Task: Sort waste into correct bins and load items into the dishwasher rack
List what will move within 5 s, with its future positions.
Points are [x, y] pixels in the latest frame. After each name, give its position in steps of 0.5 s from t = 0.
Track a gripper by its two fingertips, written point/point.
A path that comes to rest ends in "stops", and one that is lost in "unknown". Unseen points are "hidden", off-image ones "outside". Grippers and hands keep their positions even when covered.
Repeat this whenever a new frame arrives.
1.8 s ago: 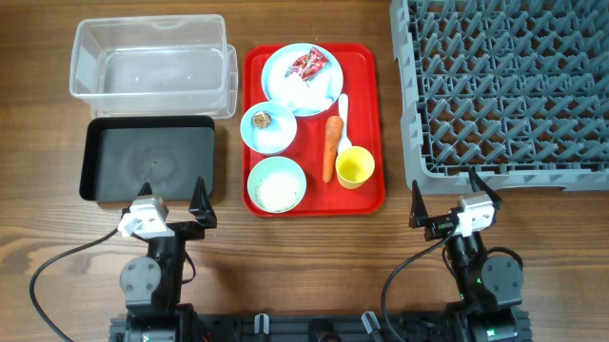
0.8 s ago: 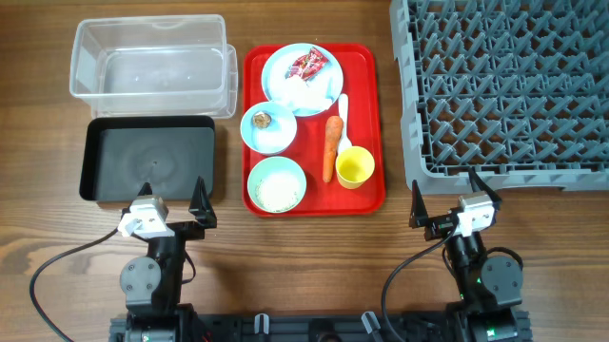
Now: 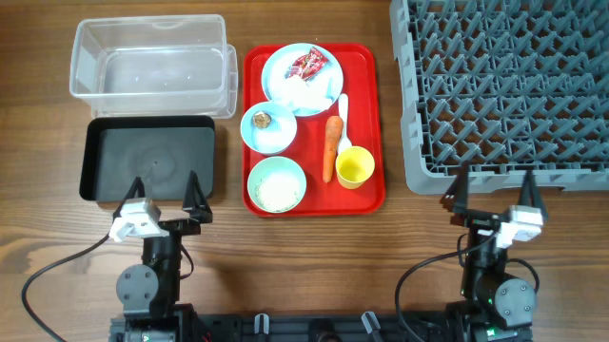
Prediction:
crumpled white napkin: [306, 91] [306, 91] [306, 91] [306, 91] [306, 91] [306, 91] hidden hidden hidden [171, 76] [171, 76]
red wrapper: [307, 64] [307, 64] [307, 64] [307, 64] [307, 64] [307, 64] hidden hidden [290, 64] stops
robot's left gripper: [141, 177]/[190, 171] [121, 173]/[172, 165] [116, 167]/[168, 156] [126, 91]/[183, 81] [194, 90]/[239, 80] [275, 67]/[318, 72] [292, 92]/[317, 100] [306, 72]/[306, 72] [170, 28]/[171, 28] [160, 54]/[203, 41] [274, 46]/[313, 55]
robot's right gripper: [469, 161]/[528, 170] [508, 144]/[569, 162] [487, 104]/[559, 109] [425, 56]/[493, 30] [397, 64]/[451, 41] [395, 76]/[447, 56] [393, 81]/[442, 63] [393, 82]/[441, 65] stops

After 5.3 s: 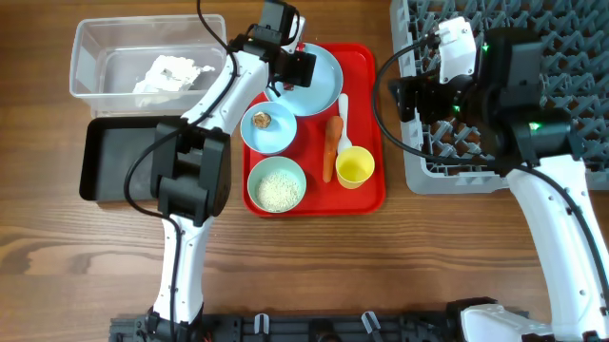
red wrapper: [290, 64] [292, 56] [283, 29] [206, 46] hidden [200, 69] stops
light blue bowl: [268, 127] [268, 127] [268, 127] [268, 127] [268, 127] [268, 127] [269, 129] [270, 123] [271, 111] [204, 148] [183, 152]
brown food scrap: [262, 120] [262, 120] [262, 120] [262, 120] [262, 120] hidden hidden hidden hidden [181, 165] hidden
robot's left gripper: [277, 63]/[311, 72] [291, 77]/[294, 78] [268, 52]/[268, 52] [157, 66]/[201, 62] [202, 56]/[246, 54] [282, 133]/[321, 143] [296, 140]/[303, 141] [300, 130]/[300, 130] [306, 102]/[306, 102] [213, 134]/[213, 134] [169, 130]/[169, 130]

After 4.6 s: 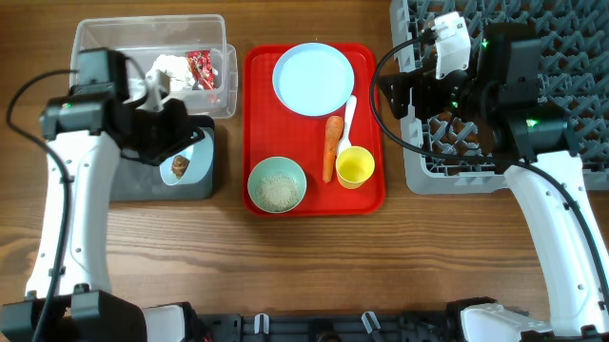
light blue bowl: [187, 158] [182, 150] [177, 144] [179, 147] [180, 149] [182, 153] [196, 143] [242, 131] [288, 120] [320, 116] [327, 118]
brown food scrap: [180, 166] hidden hidden hidden hidden [167, 168] [163, 161] stops
robot's left gripper: [202, 134]/[202, 134] [166, 135]/[166, 135] [164, 129]/[164, 129] [160, 124]/[160, 123] [163, 128]/[163, 127] [164, 130]/[164, 130] [185, 114]/[185, 114] [292, 76]/[292, 76] [313, 143]/[313, 143] [330, 161]/[330, 161] [329, 157]/[329, 157]
robot's right gripper: [380, 81]/[426, 63] [380, 81]/[426, 63] [380, 81]/[425, 63] [380, 81]/[426, 64] [380, 84]/[425, 67] [380, 85]/[425, 68] [380, 85]/[425, 68] [379, 78]/[425, 62] [379, 73]/[422, 56] [353, 78]/[379, 66] [345, 106]/[359, 102]

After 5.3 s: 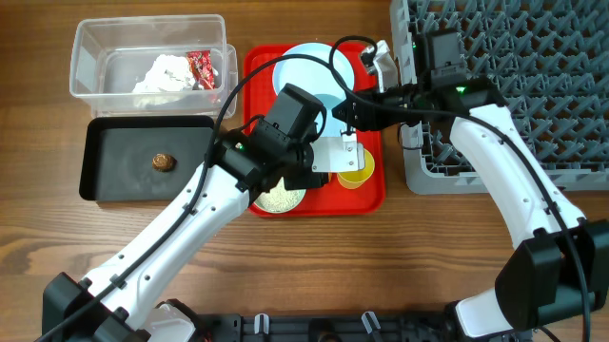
light blue bowl: [327, 118] [324, 104] [399, 68] [473, 32] [532, 5] [524, 10] [506, 10] [503, 12] [489, 35] [479, 48] hidden
robot's left gripper: [329, 157]/[329, 157] [327, 136]/[330, 174] [326, 130]/[329, 182] [326, 130]/[329, 183] [326, 130]/[329, 183] [326, 130]/[329, 183] [326, 130]/[329, 183] [326, 130]/[329, 183] [326, 130]/[329, 183] [325, 131]/[330, 183] [253, 86]/[296, 122]
robot's right gripper: [335, 112]/[344, 110] [344, 95]/[344, 94] [395, 56]/[395, 56] outside outside [539, 3]/[539, 2] [528, 5]/[529, 5] [522, 10]/[523, 9] [482, 19]/[502, 11] [451, 31]/[494, 22] [439, 11]/[495, 8]

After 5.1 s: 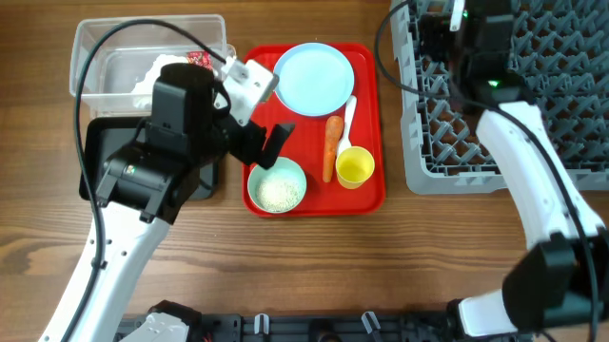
mint green bowl: [277, 184] [277, 184] [277, 184] [277, 184] [277, 184] [271, 181] [268, 181] [267, 171] [215, 150] [173, 140] [159, 138]
white rice: [277, 192] [277, 192] [277, 192] [277, 192] [277, 192] [272, 189] [269, 188] [268, 179] [216, 157] [170, 148] [152, 154]
robot's left gripper: [248, 94]/[293, 127] [236, 150]/[282, 151] [289, 180]/[306, 182] [305, 190]/[307, 191] [305, 189]/[305, 189] [292, 181]/[298, 182] [294, 182]/[297, 183] [296, 173]/[296, 173] [241, 141]/[241, 141] [187, 124]/[187, 124] [161, 135]/[161, 135]
robot's right gripper: [430, 19]/[485, 14] [397, 58]/[446, 54] [406, 62]/[454, 60] [405, 64]/[454, 62] [406, 65]/[454, 63] [406, 66]/[455, 65] [406, 69]/[455, 68] [406, 69]/[455, 68] [407, 70]/[456, 69] stops

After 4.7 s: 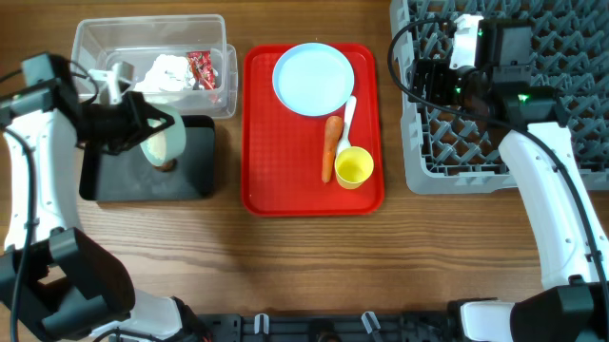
mint green bowl: [163, 136] [157, 140] [149, 141] [132, 138] [123, 138] [122, 135] [181, 128] [285, 129] [322, 143] [324, 111] [327, 114]
white rice: [157, 144] [149, 160] [142, 173] [140, 174] [137, 173] stops
robot's left gripper: [173, 120]/[173, 120] [158, 137]/[158, 137] [150, 131]/[150, 131] [129, 130]/[129, 130] [114, 129]/[114, 129] [111, 125]/[111, 125] [154, 118]/[154, 118] [285, 145]/[285, 145] [321, 172]/[321, 172] [320, 147]/[320, 147] [324, 150]/[324, 150]
robot's right gripper: [408, 73]/[457, 72] [408, 74]/[457, 73] [408, 77]/[456, 76] [408, 85]/[456, 84] [407, 87]/[456, 86] [408, 87]/[456, 86] [405, 81]/[452, 80] [402, 65]/[449, 62] [384, 66]/[424, 60] [368, 78]/[398, 72] [332, 92]/[353, 86]

